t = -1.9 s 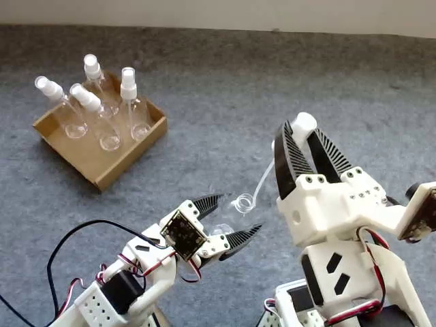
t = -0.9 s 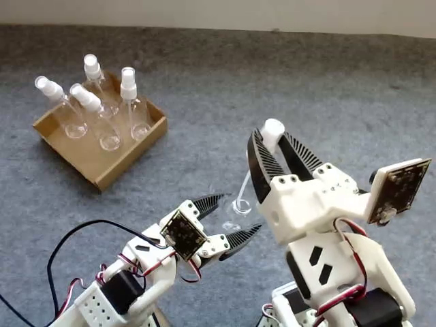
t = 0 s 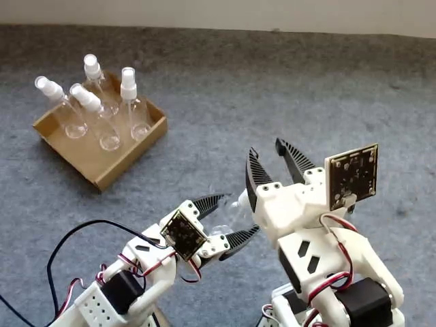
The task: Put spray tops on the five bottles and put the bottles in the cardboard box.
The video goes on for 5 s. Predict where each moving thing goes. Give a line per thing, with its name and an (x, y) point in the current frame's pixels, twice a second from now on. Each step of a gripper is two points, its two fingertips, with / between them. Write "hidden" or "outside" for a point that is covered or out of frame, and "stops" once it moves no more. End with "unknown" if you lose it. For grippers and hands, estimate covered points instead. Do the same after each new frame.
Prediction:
white spray top with dip tube: (254, 192) (240, 181) (225, 170) (219, 165) (188, 143) (142, 115) (130, 86) (173, 80) (207, 97) (230, 86) (247, 79)
clear plastic bottle: (230, 220) (219, 210) (207, 200) (203, 195) (178, 177) (141, 153) (131, 128) (168, 123) (200, 136) (216, 127) (228, 121)
left gripper: (225, 195)/(261, 225) (212, 185)/(250, 212) (199, 176)/(238, 198) (193, 172)/(233, 192) (164, 154)/(210, 167) (118, 129)/(171, 135) (108, 107)/(162, 109) (151, 101)/(202, 108) (183, 112)/(232, 123) (202, 106)/(249, 119) (213, 101)/(260, 116)
right gripper: (251, 148)/(278, 138) (266, 155)/(284, 149) (280, 161)/(290, 160) (286, 163)/(292, 163) (286, 163)/(292, 163) (282, 164)/(288, 164) (262, 174)/(268, 173) (237, 185)/(242, 184) (217, 180)/(222, 178) (210, 172)/(215, 169) (211, 169)/(218, 166)

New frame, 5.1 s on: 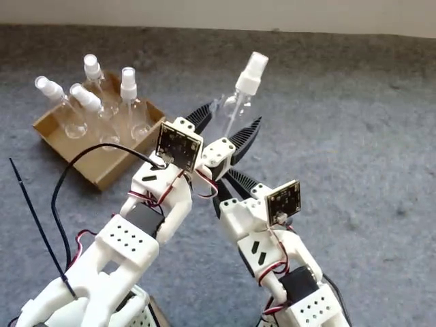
white spray top with dip tube: (249, 78) (243, 80) (241, 91) (234, 108) (215, 126) (189, 137) (155, 125) (117, 117) (79, 110) (87, 128) (81, 132)
clear plastic bottle: (230, 120) (227, 122) (226, 131) (219, 145) (209, 153) (193, 153) (162, 143) (125, 139) (89, 136) (94, 152) (90, 156)
left gripper: (215, 101)/(262, 116) (213, 99)/(261, 114) (212, 108)/(259, 122) (207, 123)/(252, 137) (194, 131)/(241, 144) (175, 132)/(223, 143) (141, 126)/(189, 130) (103, 122)/(149, 123) (64, 119)/(110, 115) (72, 137)/(114, 134) (67, 140)/(106, 136)
right gripper: (212, 168)/(219, 166) (201, 180)/(209, 176) (201, 181)/(208, 177) (206, 179)/(213, 176) (211, 176)/(216, 173) (217, 171)/(222, 169) stops

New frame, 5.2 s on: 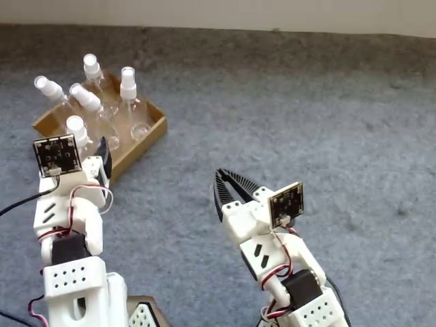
white spray top with dip tube: (79, 134) (80, 134) (80, 132) (81, 124) (82, 119) (83, 119) (85, 119) (88, 120) (91, 120) (92, 123) (93, 126)
clear plastic bottle: (88, 157) (88, 158) (87, 157) (87, 151) (88, 147) (89, 146) (90, 147) (93, 147) (95, 148) (96, 150) (97, 152)
left gripper: (65, 141)/(104, 136) (65, 141)/(104, 136) (65, 140)/(104, 135) (66, 134)/(104, 130) (67, 131)/(105, 127) (68, 130)/(106, 126) (70, 130)/(107, 126) (73, 130)/(110, 127) (75, 131)/(113, 128) (77, 134)/(115, 131) (77, 136)/(115, 134)

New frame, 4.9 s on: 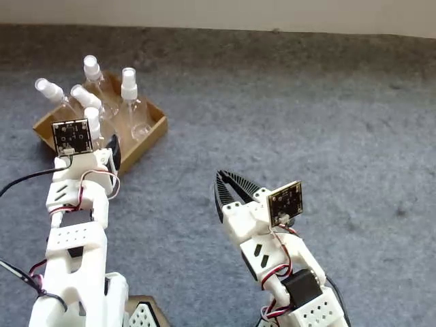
white spray top with dip tube: (93, 126) (93, 127) (92, 128) (93, 131) (93, 134) (94, 137) (94, 138) (96, 137) (98, 133) (96, 132) (94, 131)
left gripper: (77, 136)/(115, 134) (77, 137)/(115, 134) (76, 138)/(114, 136) (77, 142)/(114, 139) (77, 144)/(115, 141) (78, 146)/(116, 143) (78, 147)/(116, 144) (78, 148)/(118, 146) (76, 149)/(122, 146) (72, 150)/(124, 146) (69, 150)/(127, 146)

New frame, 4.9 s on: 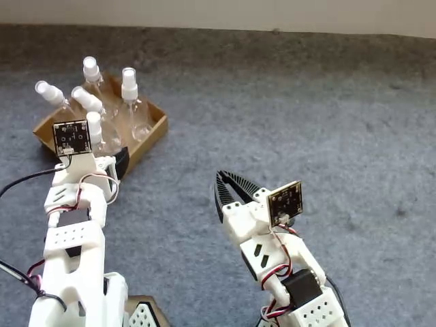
left gripper: (69, 151)/(127, 146) (66, 149)/(129, 145) (63, 148)/(132, 143) (58, 146)/(132, 141) (51, 149)/(130, 144) (51, 160)/(111, 156) (56, 173)/(94, 171) (71, 186)/(98, 187) (87, 199)/(103, 202) (104, 191)/(116, 196) (117, 198)/(126, 201)

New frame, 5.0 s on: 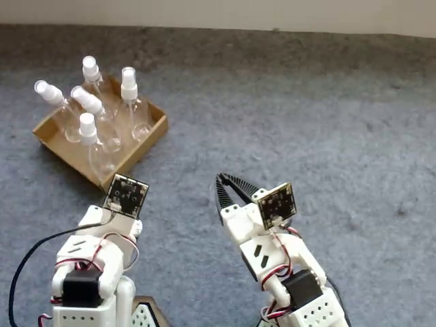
left gripper: (117, 198)/(126, 201) (126, 215)/(132, 217) (124, 214)/(130, 216) (122, 214)/(129, 216) stops
right gripper: (217, 175)/(221, 173) (217, 175)/(221, 173) (253, 160)/(258, 158) (289, 144)/(295, 143) (333, 133)/(339, 133) (388, 145)/(395, 147) (383, 175)/(390, 178) (392, 211)/(400, 214) (357, 230)/(364, 231) (333, 214)/(339, 215) (319, 196)/(323, 196)

